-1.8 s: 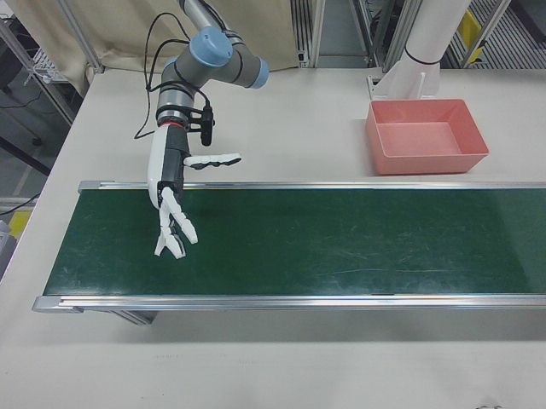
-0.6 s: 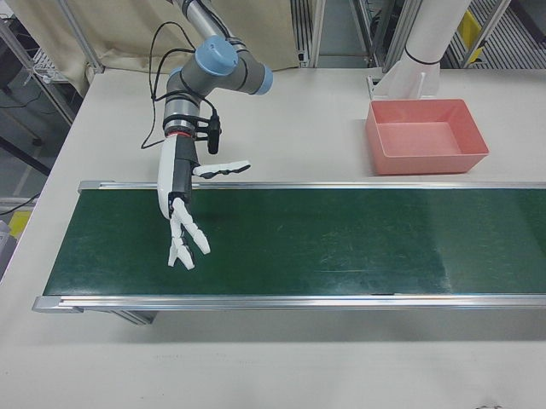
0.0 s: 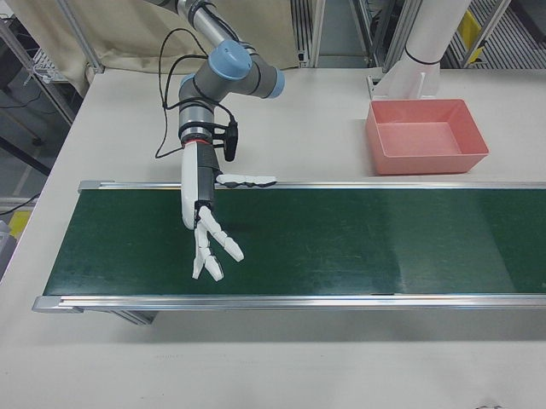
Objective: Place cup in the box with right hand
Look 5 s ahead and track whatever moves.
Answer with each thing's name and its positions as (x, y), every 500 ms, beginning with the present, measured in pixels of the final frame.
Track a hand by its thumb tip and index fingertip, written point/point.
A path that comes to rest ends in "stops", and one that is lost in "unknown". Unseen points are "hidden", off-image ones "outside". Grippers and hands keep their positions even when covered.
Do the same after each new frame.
blue plastic cup: hidden hidden hidden hidden hidden hidden (538, 226) (511, 223) (484, 220) (450, 219) (412, 218)
five-fingered robot hand: (276, 181)/(241, 259) (289, 179)/(261, 256) (295, 178)/(271, 256) (299, 178)/(277, 257) (303, 178)/(282, 258) (307, 179)/(287, 259) (311, 180)/(293, 259) (319, 182)/(302, 259) (326, 184)/(312, 260) (330, 185)/(316, 260) (332, 186)/(319, 260)

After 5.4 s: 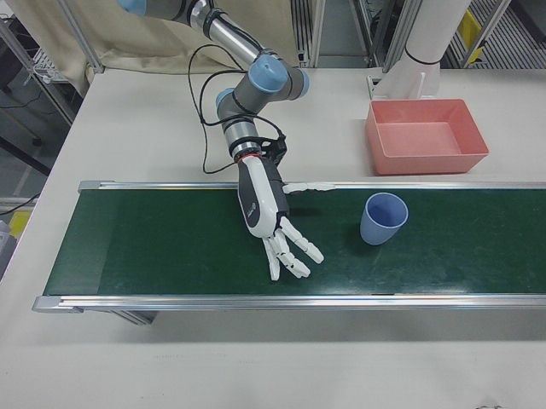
blue plastic cup: (384, 218) (350, 217) (317, 215) (315, 192) (344, 147) (419, 105) (443, 87) (432, 102) (414, 127) (400, 145) (399, 146)
five-fingered robot hand: (334, 187)/(322, 261) (331, 193)/(320, 257) (328, 200)/(319, 253) (340, 179)/(335, 227) (368, 129)/(369, 181) (421, 87)/(444, 132) (441, 70)/(466, 108) (446, 63)/(475, 104) (449, 55)/(485, 104) (433, 57)/(466, 115) (354, 88)/(360, 160)

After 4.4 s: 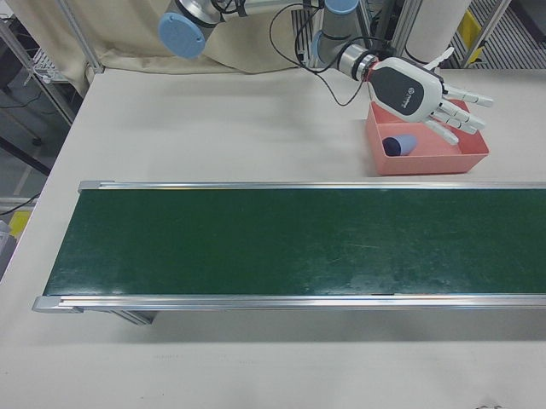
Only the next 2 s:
five-fingered robot hand: (452, 49)/(492, 103) (374, 80)/(386, 149) (296, 111)/(280, 194) (217, 133)/(174, 222) (177, 141)/(121, 228)

